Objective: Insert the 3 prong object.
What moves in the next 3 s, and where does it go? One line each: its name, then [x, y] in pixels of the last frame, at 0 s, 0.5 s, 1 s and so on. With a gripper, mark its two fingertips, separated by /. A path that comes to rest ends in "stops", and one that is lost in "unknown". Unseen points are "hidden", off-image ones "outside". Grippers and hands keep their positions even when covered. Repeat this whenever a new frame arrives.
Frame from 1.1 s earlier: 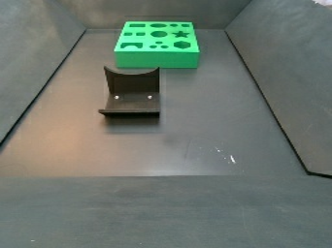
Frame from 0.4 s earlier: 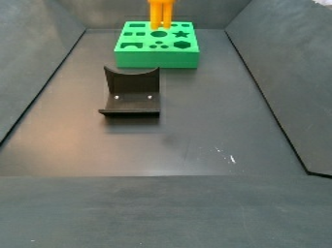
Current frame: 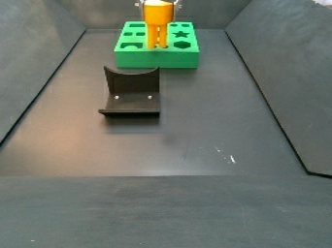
orange three-prong peg: [158, 23] [161, 24] [161, 24] [162, 25] [161, 28] [160, 34] [160, 37]
robot gripper: [143, 20]/[173, 21] [146, 22]/[176, 23] [148, 22]/[176, 24] [148, 22]/[176, 25] [148, 26]/[176, 29] [147, 32]/[175, 36] [147, 36]/[174, 39]

